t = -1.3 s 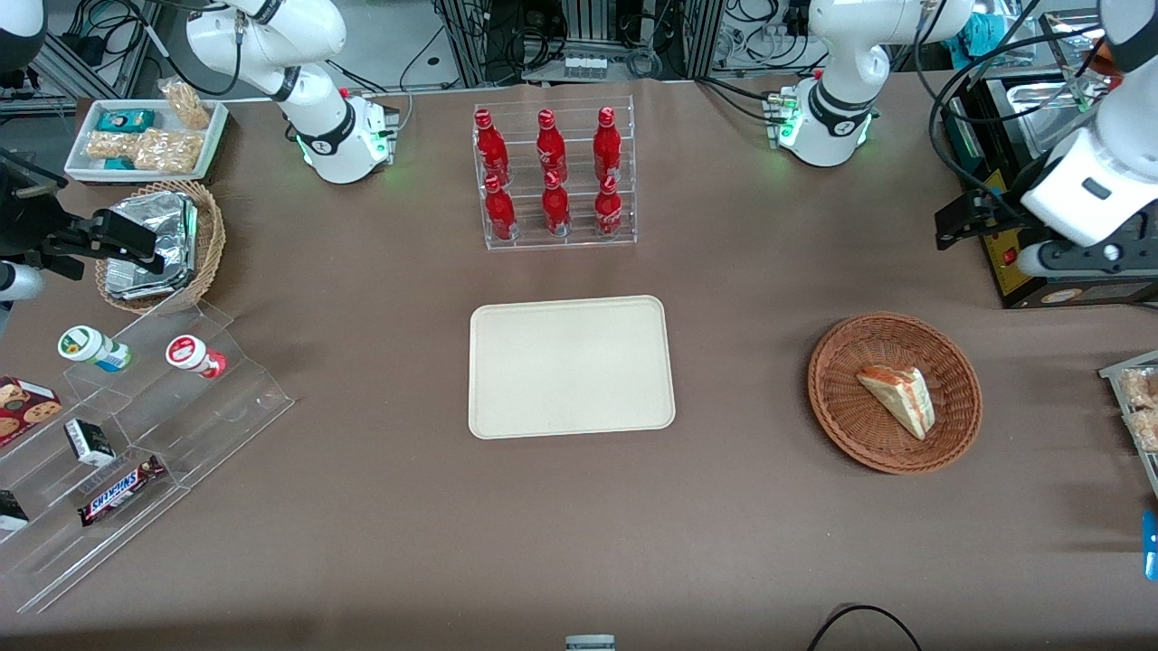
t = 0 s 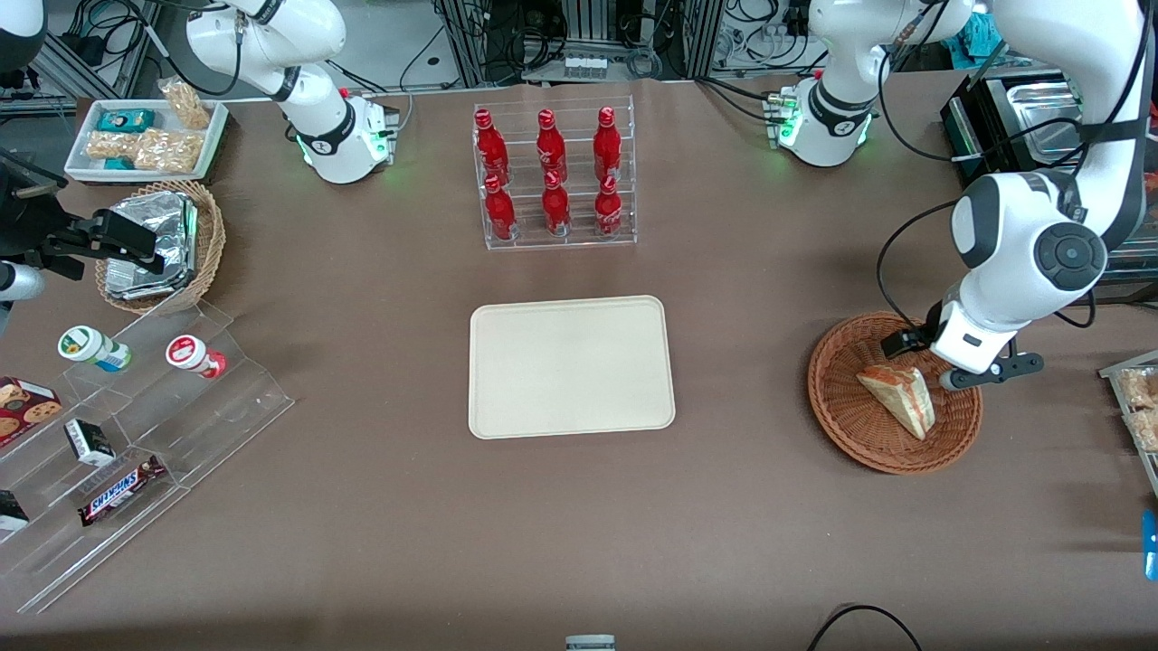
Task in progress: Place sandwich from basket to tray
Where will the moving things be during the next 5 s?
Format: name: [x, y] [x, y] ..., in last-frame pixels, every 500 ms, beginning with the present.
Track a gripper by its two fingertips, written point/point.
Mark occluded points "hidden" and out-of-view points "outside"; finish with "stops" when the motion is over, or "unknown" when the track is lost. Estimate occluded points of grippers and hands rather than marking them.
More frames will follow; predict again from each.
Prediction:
triangular sandwich: [901, 398] [901, 398] [901, 398] [900, 397] [867, 364] [698, 371] [651, 373] [604, 375] [568, 376] stops
gripper: [890, 354]/[941, 341] [898, 386]/[929, 350] [885, 408]/[912, 372] [896, 390]/[905, 378] [867, 347]/[875, 343] [697, 342]/[707, 342] [586, 337]/[595, 336] [573, 356]/[581, 354] [551, 363]/[580, 357] [606, 360]/[659, 352] [733, 348]/[790, 342]

